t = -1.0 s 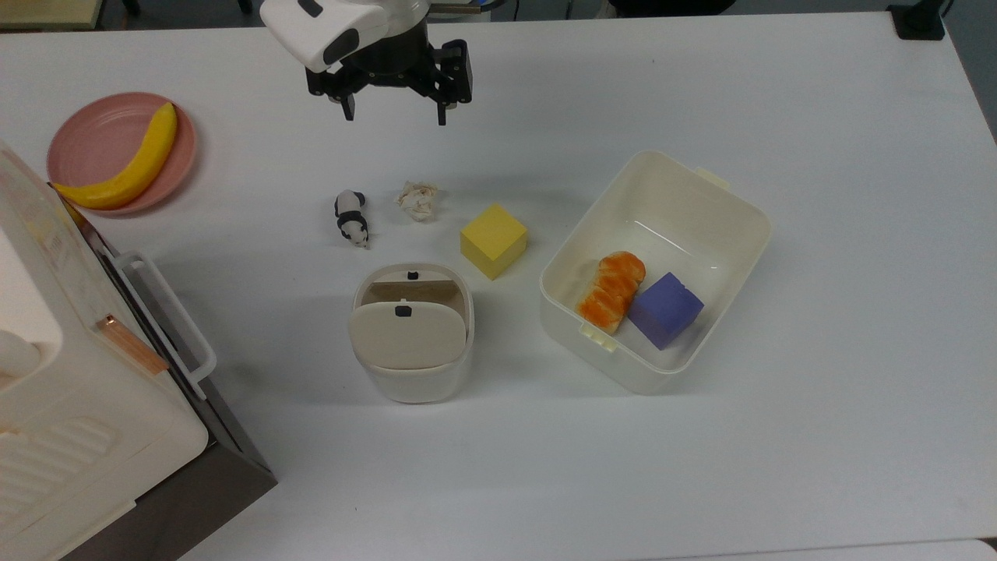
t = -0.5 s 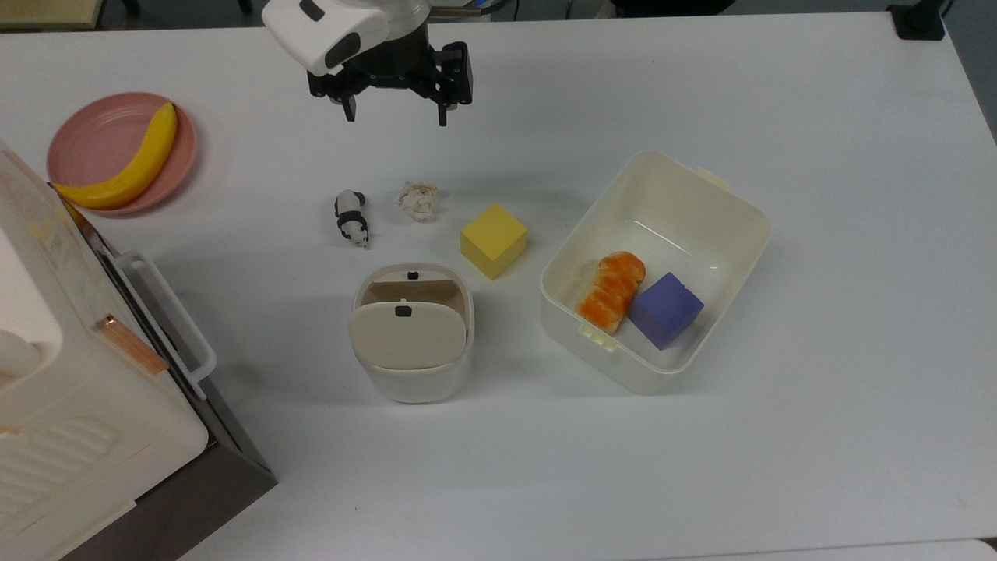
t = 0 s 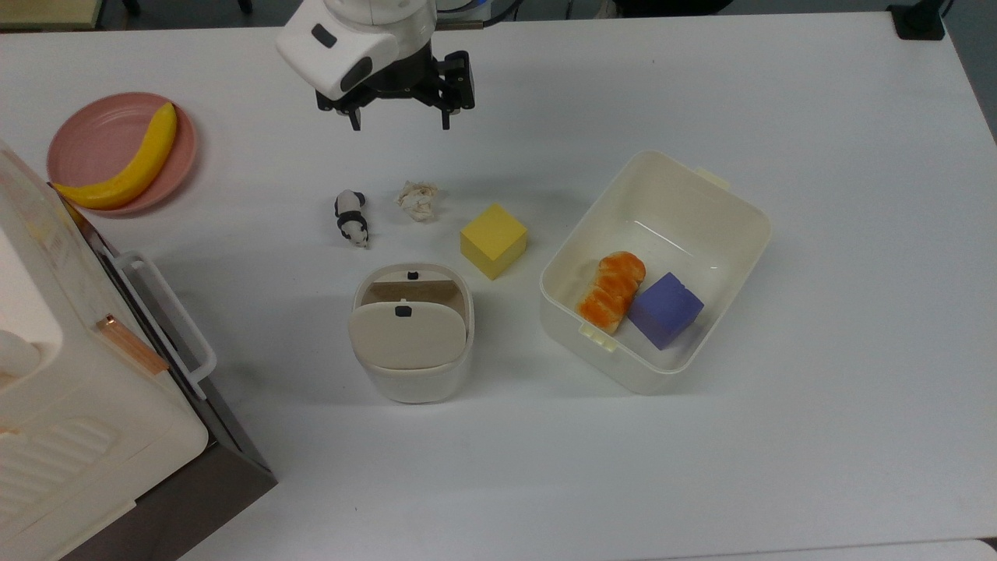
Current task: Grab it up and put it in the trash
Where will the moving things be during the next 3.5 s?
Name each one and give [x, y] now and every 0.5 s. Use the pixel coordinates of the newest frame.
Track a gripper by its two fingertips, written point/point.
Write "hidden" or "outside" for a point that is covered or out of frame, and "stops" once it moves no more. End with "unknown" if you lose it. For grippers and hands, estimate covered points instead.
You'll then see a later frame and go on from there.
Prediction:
crumpled paper ball: [419, 201] [419, 201] [419, 201] [419, 201] hidden [404, 208] [374, 234] hidden
gripper: [361, 123]/[442, 122] [370, 153]/[442, 146] [384, 201]/[446, 192] [390, 215]/[437, 205] [401, 214]/[421, 208] [391, 212]/[416, 207] [359, 252]/[396, 252] [356, 264]/[443, 272]

